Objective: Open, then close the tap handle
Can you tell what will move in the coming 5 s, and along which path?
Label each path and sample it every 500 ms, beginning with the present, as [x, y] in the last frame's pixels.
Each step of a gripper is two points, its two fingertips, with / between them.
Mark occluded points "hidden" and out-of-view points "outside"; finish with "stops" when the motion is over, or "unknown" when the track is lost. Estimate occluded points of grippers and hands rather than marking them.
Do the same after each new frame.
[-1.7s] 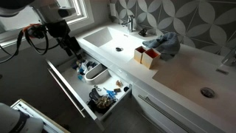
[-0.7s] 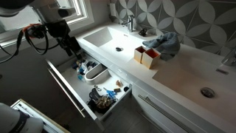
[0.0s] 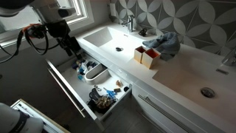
gripper: [81, 58]/[72, 56] [98, 47]/[87, 44] [115, 34]/[103, 31] [128, 31]/[118, 27] [130, 25]/[120, 22] [131, 26]/[121, 22] [131, 27]/[123, 22] [132, 26]/[127, 20] [135, 26]/[134, 24] [134, 24]/[134, 24] [133, 20]/[133, 20]

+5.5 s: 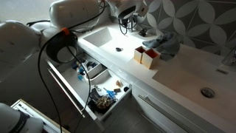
gripper: [133, 19]/[133, 19] [133, 18]/[133, 18] [136, 21]/[135, 21] [142, 21]/[142, 21] [142, 17]/[142, 16] [141, 16]/[141, 15] [138, 14]/[138, 13] [135, 12]/[135, 11] [133, 13]/[133, 13] [133, 14]/[133, 14] [133, 18]/[133, 17]

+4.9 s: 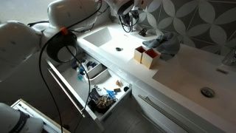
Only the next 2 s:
gripper: [134, 17]/[133, 17] [134, 20]/[133, 19] [134, 17]/[134, 17] [137, 4]/[134, 2] outside

